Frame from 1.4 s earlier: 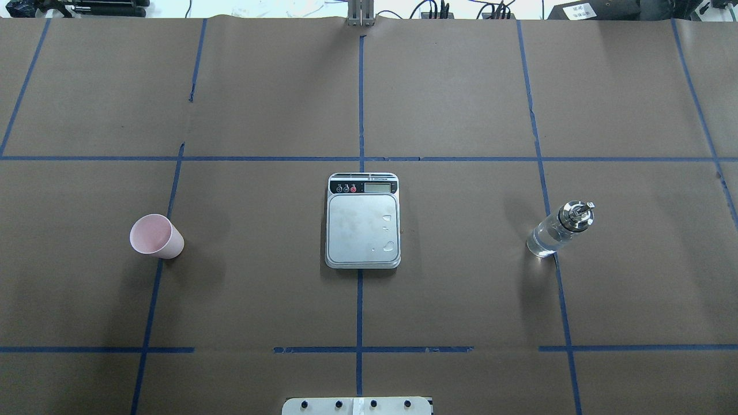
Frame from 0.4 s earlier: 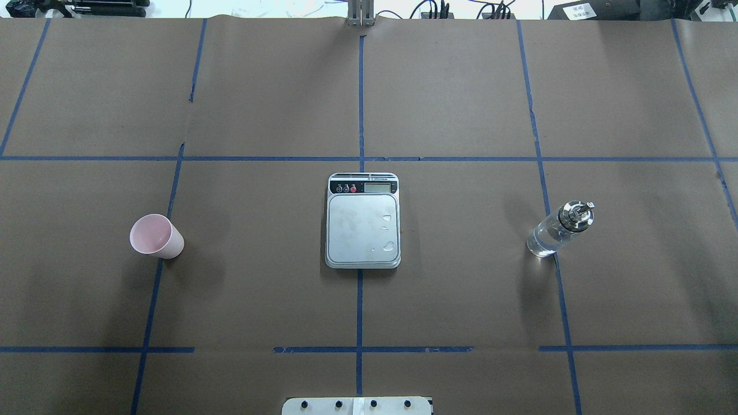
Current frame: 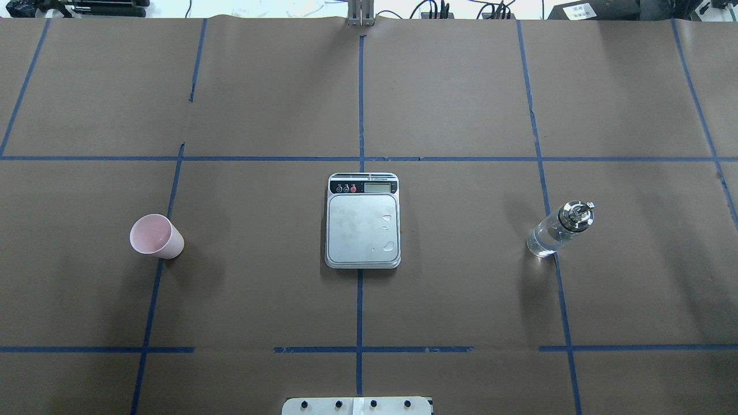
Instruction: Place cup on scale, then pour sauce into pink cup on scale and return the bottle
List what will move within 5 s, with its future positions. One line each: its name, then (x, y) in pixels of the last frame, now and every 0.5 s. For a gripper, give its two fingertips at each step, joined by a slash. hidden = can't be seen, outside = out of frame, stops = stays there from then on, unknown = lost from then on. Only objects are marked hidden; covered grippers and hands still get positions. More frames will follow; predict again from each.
pink cup: (157, 236) (157, 236) (157, 236) (157, 236) (157, 236) (158, 234) (160, 232) (183, 223) (237, 206) (290, 189) (340, 199)
robot's left gripper: outside outside outside (14, 154)/(45, 160) (94, 204)/(123, 207) (125, 223)/(152, 225) (129, 225)/(145, 226) (141, 224)/(142, 224) (188, 196)/(189, 196) (284, 188)/(286, 188) (328, 201)/(330, 201)

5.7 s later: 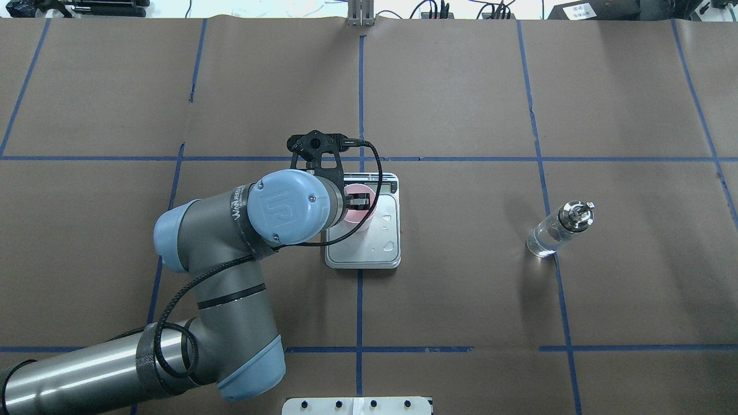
robot's left gripper: (336, 204)/(339, 204) (317, 202)/(356, 203) (254, 172)/(305, 183) (93, 98)/(142, 126) outside outside outside outside outside stops
robot's right gripper: outside outside (737, 135)/outside (675, 139)/(716, 132) (594, 172)/(640, 170) (542, 223)/(592, 221) (558, 238)/(608, 235) (552, 229)/(598, 227) (551, 228)/(596, 226) (541, 226)/(585, 224) (534, 226)/(577, 224)

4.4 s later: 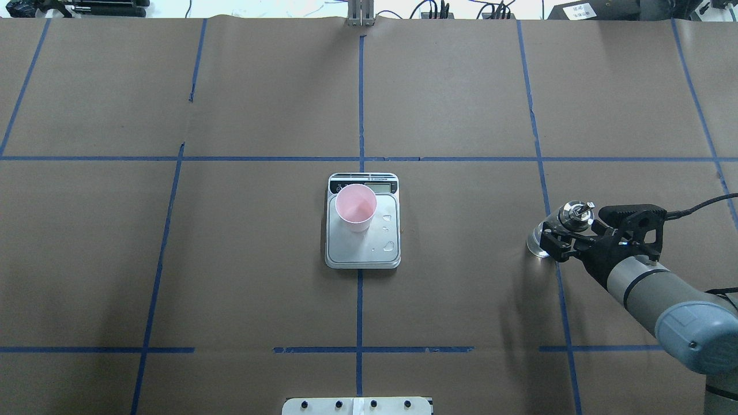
clear glass bottle with metal spout: (559, 229) (559, 227) (559, 226) (560, 221) (551, 208) (538, 190) (511, 168) (457, 153) (427, 169) (435, 165) (441, 158)
robot's right gripper: (542, 226)/(586, 224) (535, 226)/(579, 224) (530, 227)/(573, 225) (535, 222)/(565, 220) (530, 212)/(561, 206) (510, 184)/(542, 174) (481, 157)/(514, 144) (444, 159)/(474, 142) (425, 171)/(445, 152) (436, 168)/(447, 147) (446, 160)/(452, 139)

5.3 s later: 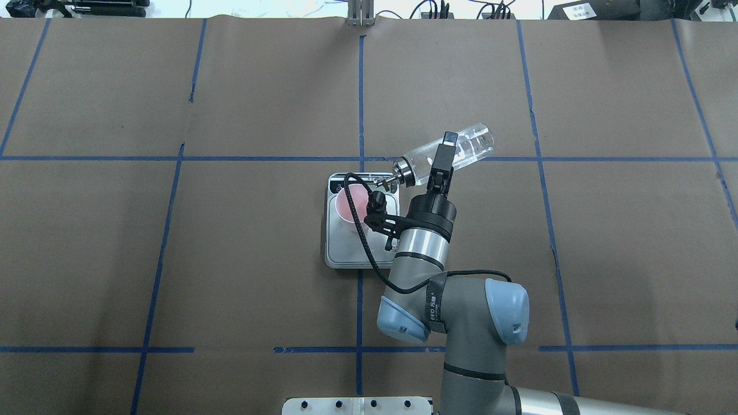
clear glass bottle with metal spout: (443, 154) (443, 151) (443, 150) (443, 149) (443, 149) (442, 149) (442, 149) (442, 149) (438, 148) (426, 154) (419, 161)
robot's right gripper: (447, 156)/(451, 135) (448, 152)/(449, 131) (448, 151)/(449, 130) (448, 150)/(449, 130) (447, 150)/(448, 129) (447, 149)/(448, 129) (447, 149)/(448, 129) (447, 149)/(448, 129) (444, 148)/(446, 128) (425, 155)/(440, 135) (408, 165)/(435, 149)

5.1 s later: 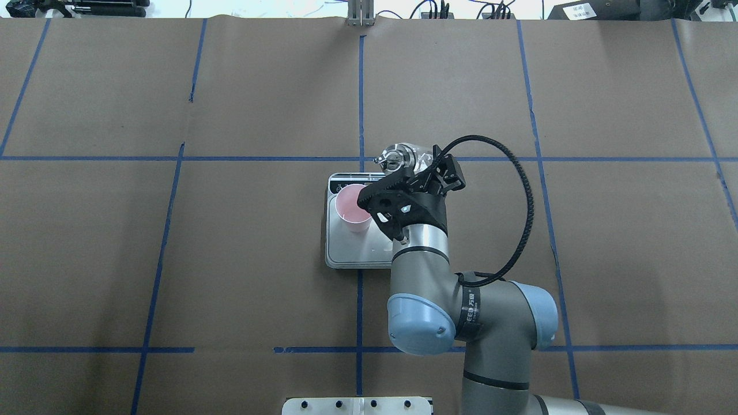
clear glass bottle with metal spout: (417, 163) (432, 162) (469, 173) (518, 196) (555, 209) (553, 213) (551, 216) (551, 218) stops
robot's right gripper: (406, 164)/(436, 149) (416, 158)/(450, 149) (452, 173)/(487, 168) (494, 194)/(527, 194) (531, 205)/(563, 206) (531, 211)/(562, 211) (529, 214)/(561, 214) (530, 217)/(561, 218) (528, 219)/(561, 219) (523, 220)/(568, 220) (525, 222)/(569, 222)

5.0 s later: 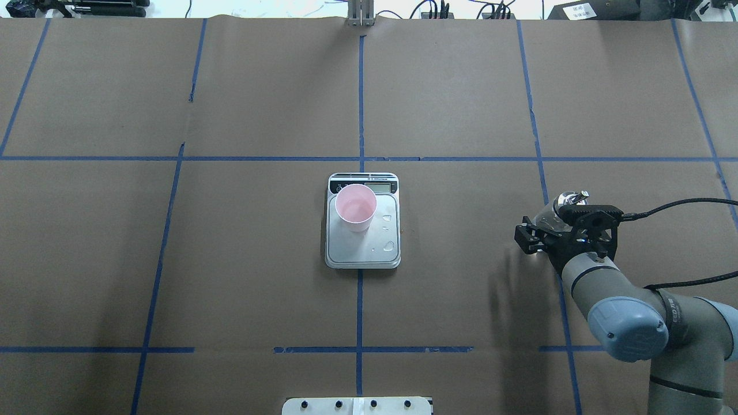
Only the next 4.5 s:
robot's right gripper: (525, 222)/(569, 222) (519, 243)/(564, 242) (537, 265)/(583, 261) (581, 270)/(628, 262) (653, 243)/(696, 230) outside outside outside outside outside

